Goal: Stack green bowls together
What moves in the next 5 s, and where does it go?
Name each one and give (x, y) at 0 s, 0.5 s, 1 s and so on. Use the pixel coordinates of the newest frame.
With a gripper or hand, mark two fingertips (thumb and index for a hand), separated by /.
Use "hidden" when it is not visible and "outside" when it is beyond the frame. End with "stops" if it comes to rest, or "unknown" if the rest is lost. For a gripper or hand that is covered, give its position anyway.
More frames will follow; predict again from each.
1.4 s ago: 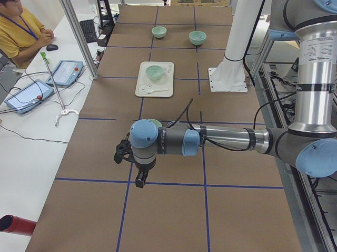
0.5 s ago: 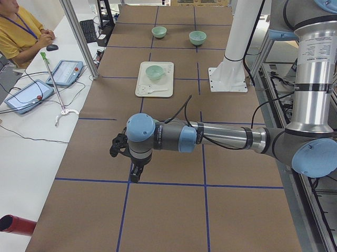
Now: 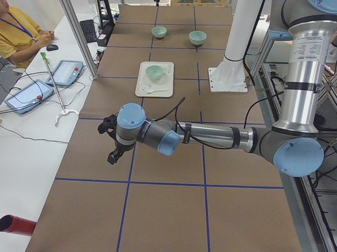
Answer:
green bowl: hidden hidden hidden (150, 131) (149, 124) (149, 115) (150, 92) (152, 68) (153, 67) (153, 69) (154, 71)
hand on the left: (49, 35)/(53, 39) (35, 29)/(38, 29) (21, 23)/(24, 20) (8, 18)/(10, 10) (30, 25)/(34, 22) (51, 32)/(56, 34) stops
robot's left gripper: (115, 161)/(129, 147) (127, 148)/(135, 133) (137, 144)/(139, 131) (145, 142)/(146, 130) (148, 139)/(149, 137) (147, 123)/(147, 122) (141, 86)/(141, 86) (151, 73)/(151, 72) (154, 73)/(154, 72) (154, 75)/(154, 75) (154, 77)/(154, 74)

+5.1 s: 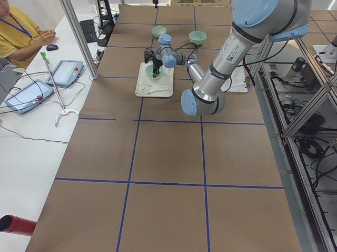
green bowl: (159, 32) (159, 32) (159, 32) (159, 32) (159, 32) (159, 32) (158, 33) (156, 34) (155, 40) (155, 53) (156, 66)
robot's left gripper: (154, 77)/(154, 74) (143, 84)/(145, 74) (122, 121)/(131, 110) (130, 172)/(138, 156) (140, 183)/(146, 165) (141, 182)/(146, 163) (141, 182)/(146, 163) (141, 182)/(146, 163) (144, 183)/(149, 164) (146, 181)/(150, 162) (146, 180)/(150, 161)
robot's right gripper: (157, 10)/(155, 6) (157, 10)/(155, 6) (159, 12)/(158, 8) (160, 18)/(159, 14) (160, 23)/(159, 19) (160, 30)/(159, 26) (160, 32)/(160, 30) (156, 32)/(156, 32) (151, 39)/(151, 39) (154, 53)/(155, 53) (157, 62)/(157, 61)

